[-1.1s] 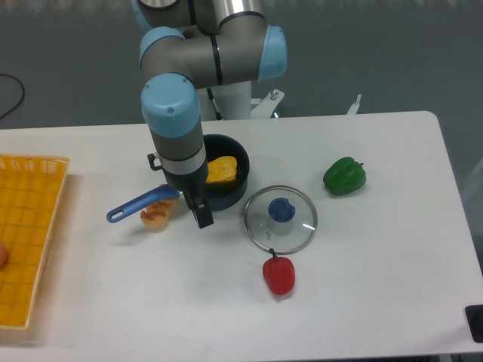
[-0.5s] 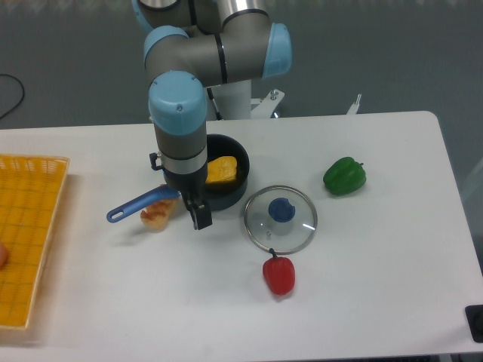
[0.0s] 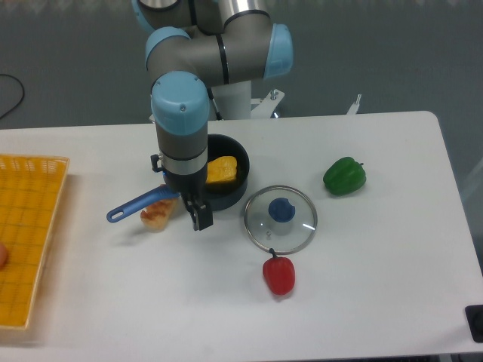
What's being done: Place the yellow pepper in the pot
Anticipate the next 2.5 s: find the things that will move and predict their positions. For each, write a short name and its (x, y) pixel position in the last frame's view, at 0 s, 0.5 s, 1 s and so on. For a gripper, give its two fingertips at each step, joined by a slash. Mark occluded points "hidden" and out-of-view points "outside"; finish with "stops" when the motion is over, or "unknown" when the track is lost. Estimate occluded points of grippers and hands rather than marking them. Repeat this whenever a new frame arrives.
gripper: (199, 227)/(178, 193) (199, 231)/(175, 199) stops

